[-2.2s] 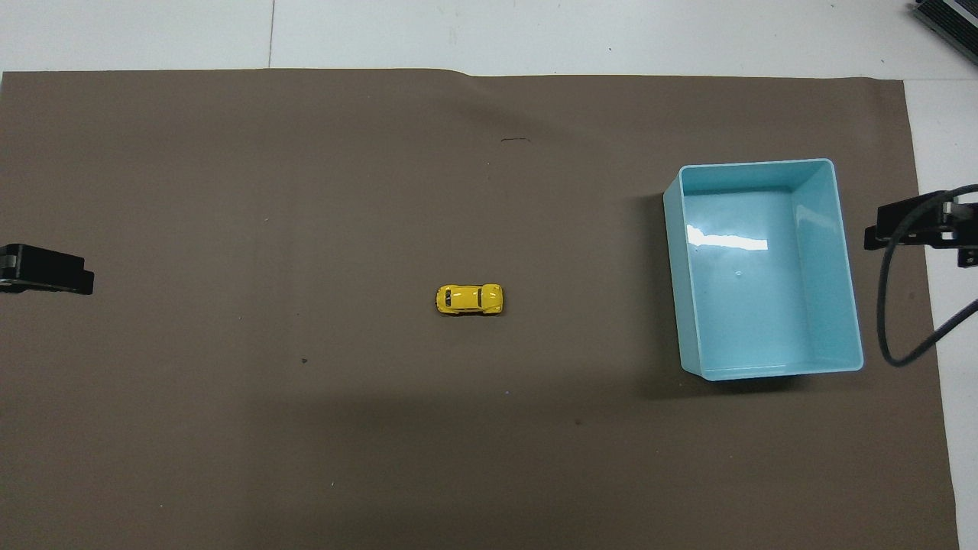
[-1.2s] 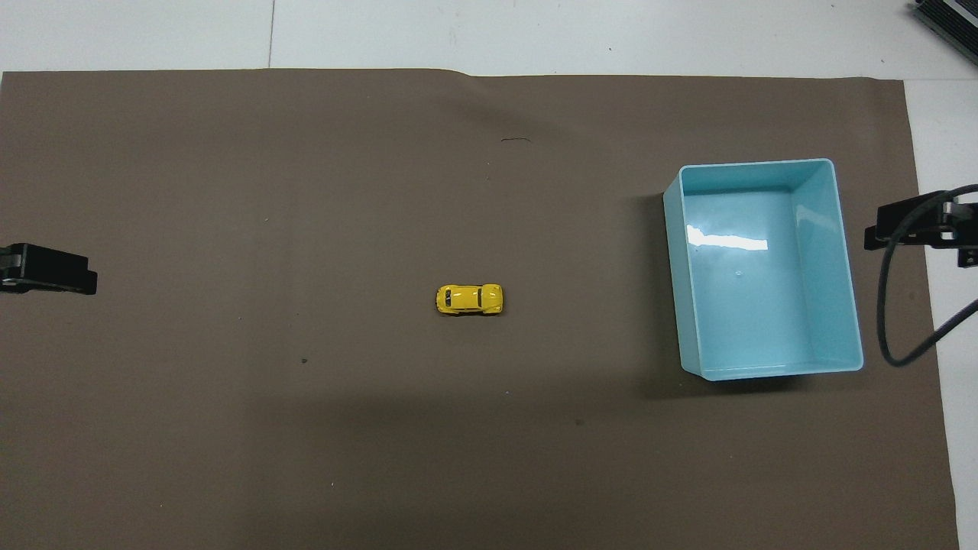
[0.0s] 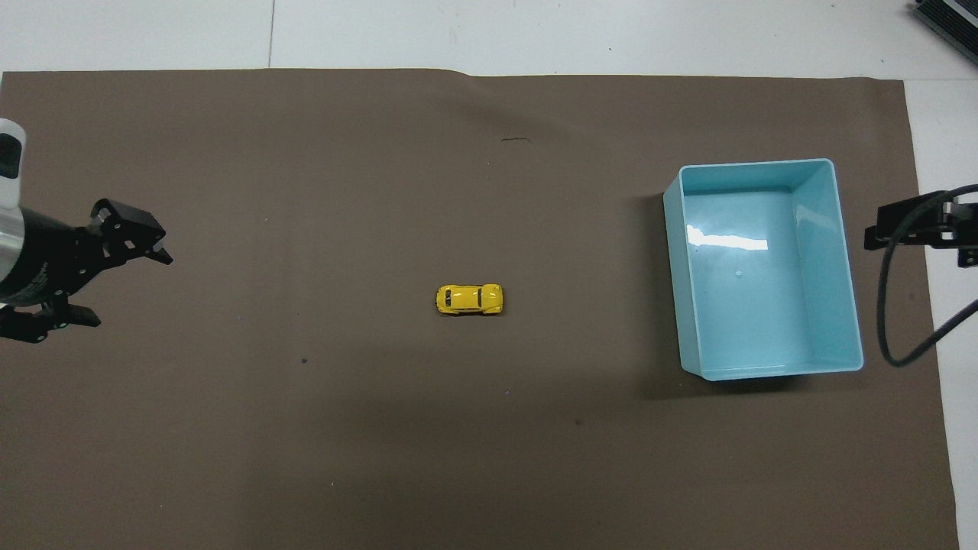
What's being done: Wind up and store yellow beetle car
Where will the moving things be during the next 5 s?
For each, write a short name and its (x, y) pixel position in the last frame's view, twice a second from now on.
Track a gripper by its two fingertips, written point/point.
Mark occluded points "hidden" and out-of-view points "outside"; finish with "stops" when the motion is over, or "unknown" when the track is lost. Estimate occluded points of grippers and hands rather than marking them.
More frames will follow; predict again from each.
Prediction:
robot's left gripper: (157, 255)/(88, 313) (203, 252)/(150, 317) (230, 231)/(202, 304) (263, 225)/(243, 295) (336, 233)/(321, 297) (392, 237)/(390, 297) (428, 243)/(431, 300) (462, 254)/(465, 308) (462, 257)/(466, 310) (465, 273)/(467, 301) (463, 275)/(465, 300)

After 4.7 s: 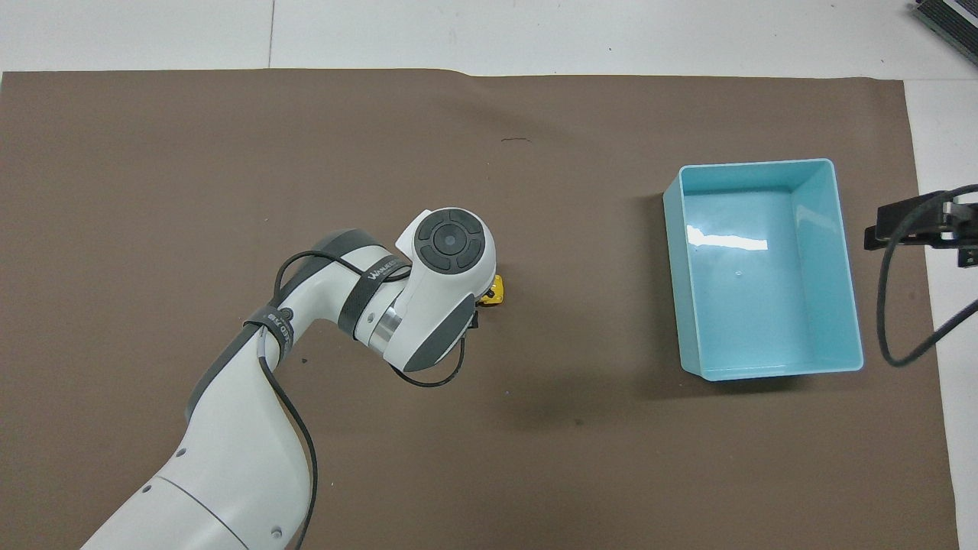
yellow toy beetle car: (471, 292) (448, 290) (417, 286) (409, 283) (497, 277) (610, 268) (636, 264) stops
robot's left gripper: (466, 274)/(468, 299) (451, 274)/(453, 299) (410, 269)/(413, 294) (389, 266)/(391, 292) (386, 246)/(389, 301) (382, 231)/(385, 287) (371, 206)/(377, 265) (349, 181)/(342, 245) (296, 167)/(266, 228) (219, 156)/(170, 205) (159, 192)/(87, 215)
robot's right gripper: (961, 255)/(873, 239) (961, 255)/(873, 239) (961, 255)/(873, 239) (961, 255)/(873, 239) (961, 255)/(873, 239) (961, 257)/(873, 241) (964, 258)/(876, 242) (954, 250)/(870, 265) (917, 250)/(852, 298) (876, 230)/(838, 306) (825, 229)/(816, 315)

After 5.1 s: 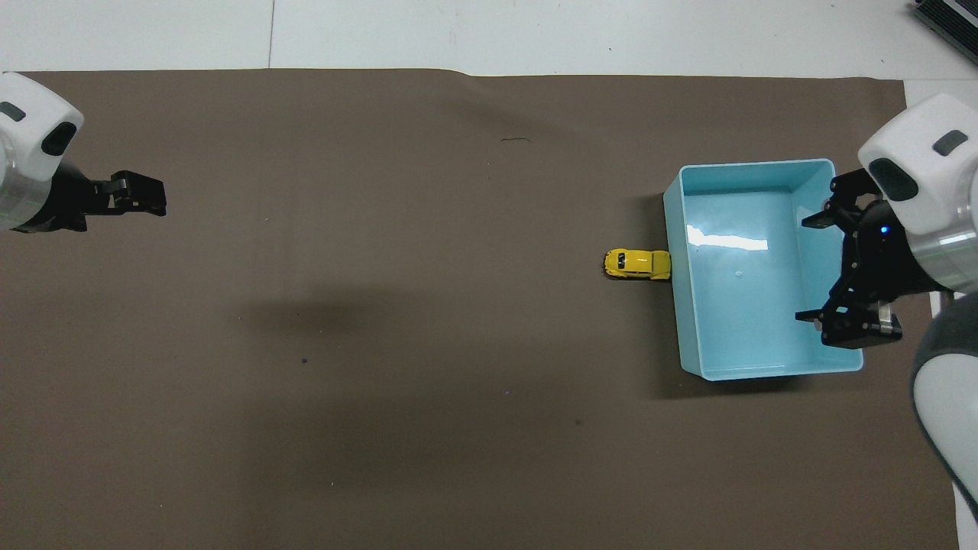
yellow toy beetle car: (637, 264) (637, 264) (637, 264) (637, 264) (637, 264) (637, 264) (637, 264) (637, 264) (637, 258) (633, 255) (615, 246)
robot's left gripper: (153, 205)/(78, 220) (159, 253)/(76, 250) (172, 256)/(88, 249) (134, 252)/(40, 247) (126, 247)/(35, 245) (126, 255)/(34, 253) stops
robot's right gripper: (811, 227)/(806, 312) (756, 220)/(759, 295) (714, 227)/(721, 295) (697, 228)/(705, 292) (678, 221)/(684, 282) (658, 219)/(664, 277) (639, 225)/(645, 279) (630, 227)/(636, 278) (632, 238)/(636, 269) (630, 240)/(632, 265) (610, 232)/(611, 257)

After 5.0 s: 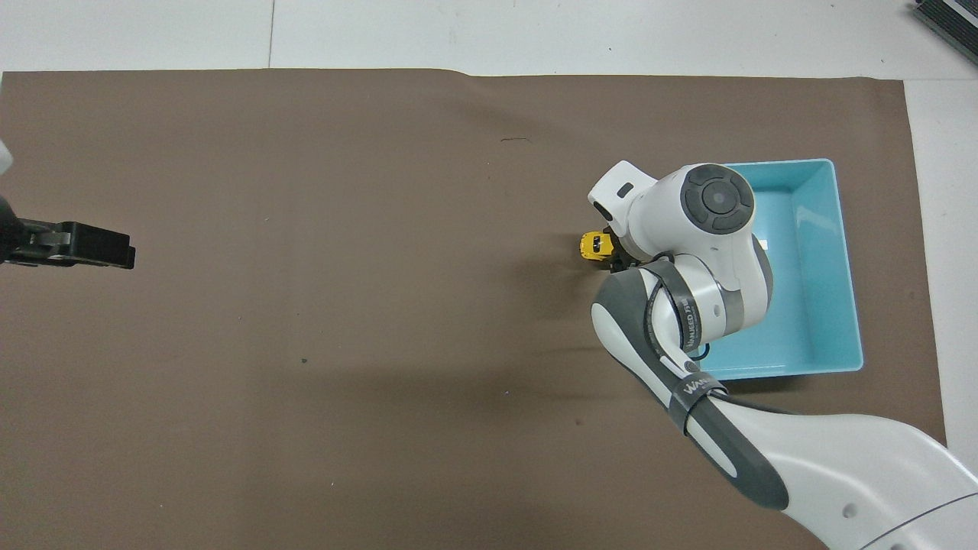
yellow toy beetle car: (614, 246) (621, 240) (635, 237) (658, 235) (693, 234) (729, 235) (746, 248) (754, 261) (749, 266) (743, 271) (746, 277)
robot's right gripper: (610, 231)/(611, 256) (617, 225)/(617, 251) (633, 221)/(633, 248) (655, 220)/(655, 248) (690, 218)/(691, 246) (729, 218)/(730, 246) (743, 233)/(746, 260) (753, 247)/(756, 274) (745, 250)/(749, 276) (739, 257)/(743, 282) (742, 262)/(745, 287)

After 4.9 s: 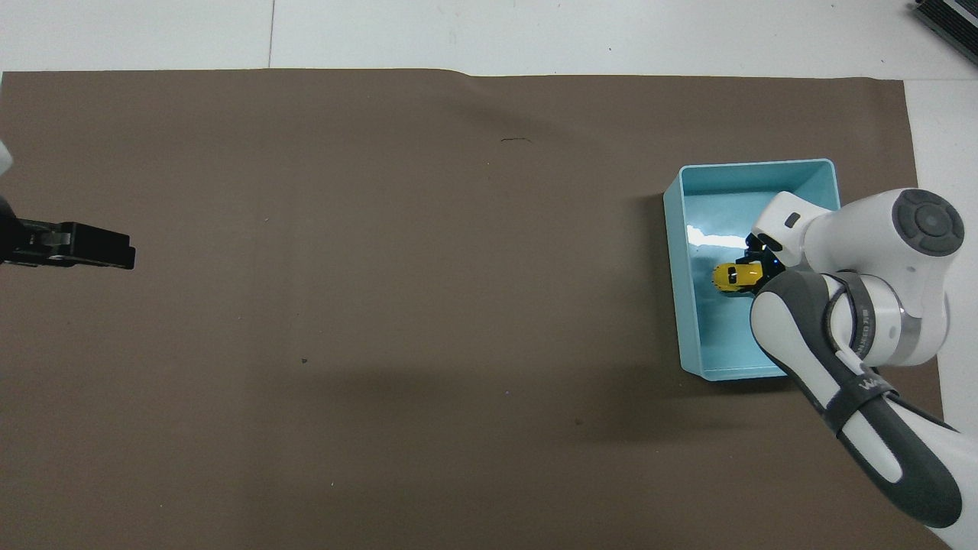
robot's right gripper: (742, 262)/(745, 287) (741, 263)/(745, 288) (741, 261)/(745, 291) (742, 249)/(751, 302) (749, 232)/(758, 286) (770, 219)/(779, 277) (778, 218)/(787, 277) (794, 216)/(802, 278) (811, 210)/(819, 274) (848, 200)/(852, 270) (862, 189)/(857, 262)

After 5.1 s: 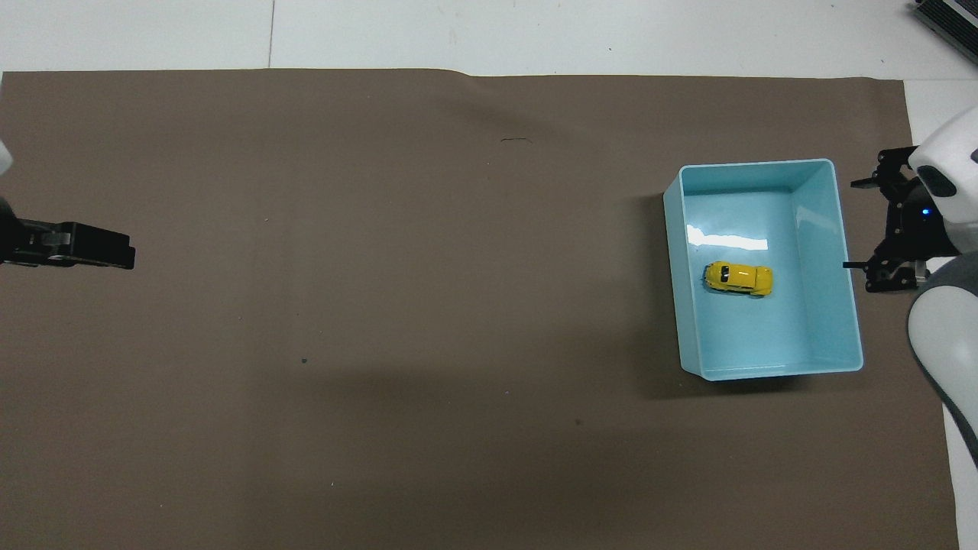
robot's right gripper: (859, 187)/(851, 261) (857, 191)/(830, 261) (863, 201)/(819, 263) (904, 213)/(835, 254) (927, 232)/(847, 249) (942, 235)/(858, 243) (927, 239)/(848, 242) (944, 248)/(864, 250) (952, 249)/(869, 252) stops

